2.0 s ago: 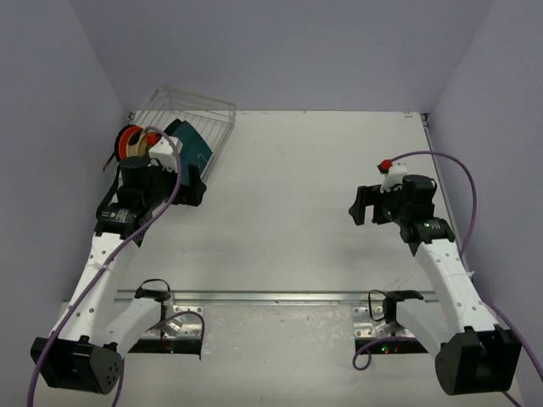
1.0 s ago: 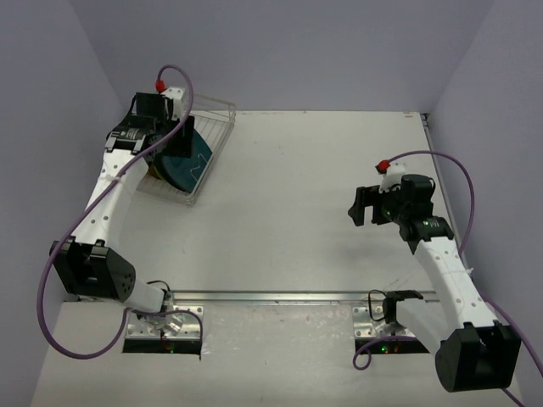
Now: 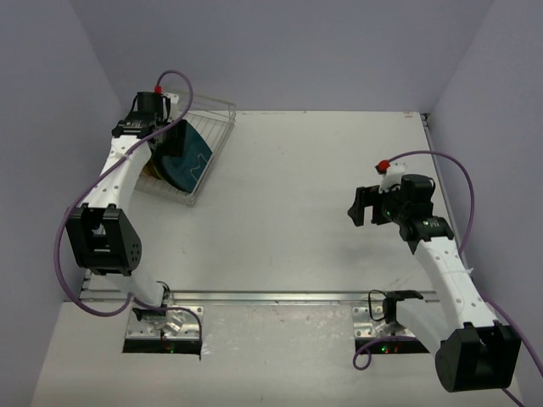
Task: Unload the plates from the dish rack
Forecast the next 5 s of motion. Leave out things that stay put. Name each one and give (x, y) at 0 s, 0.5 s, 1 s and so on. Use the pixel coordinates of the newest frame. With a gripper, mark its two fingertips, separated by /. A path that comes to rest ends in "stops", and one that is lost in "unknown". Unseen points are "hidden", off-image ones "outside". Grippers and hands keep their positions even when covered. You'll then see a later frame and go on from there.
dark teal square plate: (187, 157) (187, 157) (187, 157) (186, 157) (185, 156) (180, 154) (175, 138) (228, 132) (266, 175) (281, 193) (285, 189)
robot's left gripper: (160, 149)/(179, 153) (167, 151)/(182, 154) (173, 153)/(182, 155) (174, 152)/(177, 152) (173, 151)/(176, 152) (170, 148)/(172, 148) (164, 128)/(166, 128) (205, 122)/(207, 123) (266, 173)/(266, 174) (269, 180)/(270, 181) (273, 176)/(274, 177)
robot's right gripper: (349, 211)/(375, 205) (349, 211)/(375, 205) (349, 210)/(375, 205) (348, 210)/(374, 205) (348, 210)/(373, 204) (348, 210)/(373, 204) (348, 210)/(373, 204) (338, 195)/(361, 189) (326, 154)/(338, 142) (306, 192)/(315, 181) (305, 201)/(308, 197)

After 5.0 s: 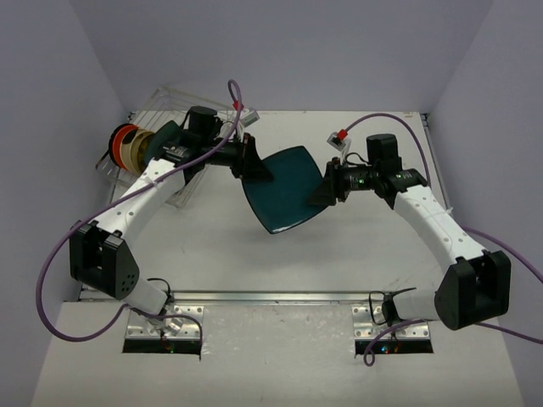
dark teal square plate: (285, 189) (303, 171) (342, 138) (346, 145) (348, 143) stops
robot's left gripper: (273, 175)/(274, 176) (255, 157)/(269, 166) (222, 134)/(241, 138) (217, 131)/(238, 135) (218, 134)/(239, 136) (210, 133)/(233, 134) (186, 133)/(210, 129) (168, 139)/(193, 134) (146, 120)/(168, 121) (153, 137)/(167, 139) (162, 147)/(166, 148)
robot's right gripper: (305, 201)/(308, 197) (310, 197)/(310, 197) (362, 146)/(362, 146) (361, 156)/(361, 156) (361, 154)/(361, 154) (365, 150)/(373, 153) (374, 141)/(389, 144) (375, 142)/(390, 142) (370, 141)/(389, 138) (359, 126)/(382, 119) (356, 136)/(378, 129)

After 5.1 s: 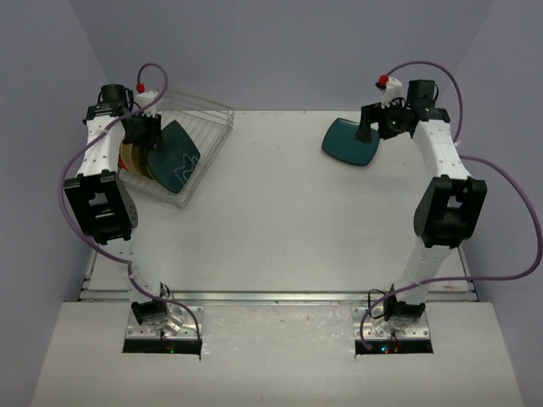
dark teal square plate: (173, 157) (174, 152) (173, 133) (206, 134) (246, 183) (262, 203) (265, 202) (266, 203) (291, 168) (331, 132) (350, 130)
robot's left gripper: (163, 147)/(166, 148) (165, 146)/(166, 147) (155, 118)/(157, 119) (209, 127)/(210, 128) (252, 177)/(253, 179) (256, 188)/(256, 189) (261, 184)/(261, 185) (261, 184)/(261, 187) (245, 143)/(259, 165) (208, 113)/(231, 130) (209, 117)/(232, 134)
robot's right gripper: (356, 136)/(378, 130) (356, 136)/(378, 130) (352, 135)/(374, 127) (334, 129)/(351, 115) (296, 174)/(303, 149) (290, 186)/(296, 165) (285, 198)/(287, 185) (286, 202)/(286, 200) (302, 178)/(303, 177) (353, 136)/(354, 137) (361, 141)/(362, 141)

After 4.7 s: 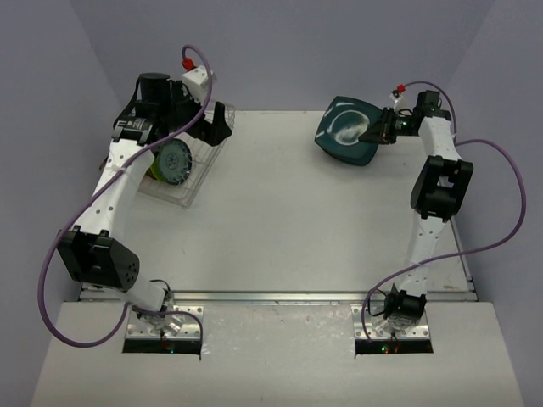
dark teal square plate: (349, 128) (350, 132) (353, 132) (356, 135) (356, 137) (354, 139) stops
robot's left gripper: (208, 114)/(231, 131) (210, 124)/(232, 139) (211, 127)/(233, 142) (213, 128)/(234, 143) (214, 128)/(235, 144) (214, 130)/(235, 145) (198, 129)/(222, 140) (161, 128)/(167, 130) (154, 143)/(160, 144) (161, 148)/(164, 148) (163, 149)/(164, 149)
robot's right gripper: (359, 138)/(360, 139) (362, 143)/(363, 144) (365, 142)/(366, 143) (369, 144)/(375, 146) (374, 141)/(389, 141) (363, 140)/(380, 139) (361, 142)/(383, 139) (383, 103)/(412, 94) (353, 172)/(377, 161) (351, 171)/(374, 159) (349, 171)/(372, 159)

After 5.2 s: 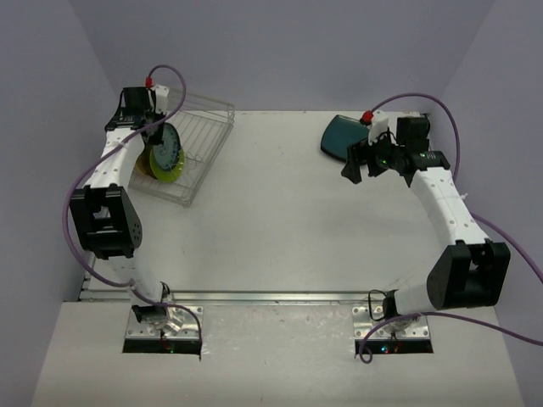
blue patterned round plate: (166, 147) (205, 133) (257, 176) (261, 179) (262, 181) (283, 184) (338, 190) stops
lime green round plate: (167, 159) (167, 159) (167, 159) (167, 159) (167, 159) (167, 159) (167, 159) (167, 159) (167, 159) (167, 159) (177, 148)
robot's left gripper: (156, 137)/(157, 137) (193, 123)/(193, 123) (246, 164)/(247, 164) (250, 167)/(250, 167) (251, 168)/(252, 168) (213, 151)/(229, 154) (154, 136)/(175, 130) (141, 128)/(149, 128) (143, 144)/(151, 144) (151, 149)/(158, 149) (155, 148)/(158, 149)
robot's right gripper: (343, 172)/(365, 159) (322, 161)/(340, 154) (283, 175)/(292, 168) (285, 177)/(286, 176) (284, 179)/(285, 178) (306, 182)/(306, 182) (356, 196)/(356, 196) (361, 194)/(362, 194) (362, 193)/(362, 193) (361, 193)/(361, 193) (353, 195)/(361, 197)

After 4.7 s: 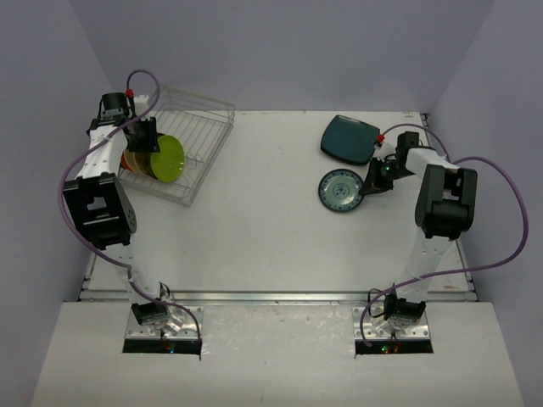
lime green round plate: (167, 159) (181, 143) (196, 127) (224, 135) (253, 168) (286, 178) (330, 183) (343, 191) stops
robot's left gripper: (153, 149)/(160, 150) (156, 147)/(156, 148) (157, 130)/(157, 130) (204, 118)/(204, 118) (242, 160)/(242, 160) (230, 152)/(248, 166) (208, 146)/(233, 156) (175, 146)/(200, 146) (148, 122)/(176, 127) (146, 135)/(157, 140) (148, 145)/(152, 146)
robot's right gripper: (360, 193)/(360, 193) (351, 194)/(363, 197) (355, 170)/(369, 172) (321, 163)/(339, 159) (279, 164)/(285, 159) (293, 169)/(293, 169) (363, 179)/(363, 179) (359, 181)/(365, 182) (360, 167)/(383, 167) (341, 171)/(364, 161) (342, 173)/(366, 163)

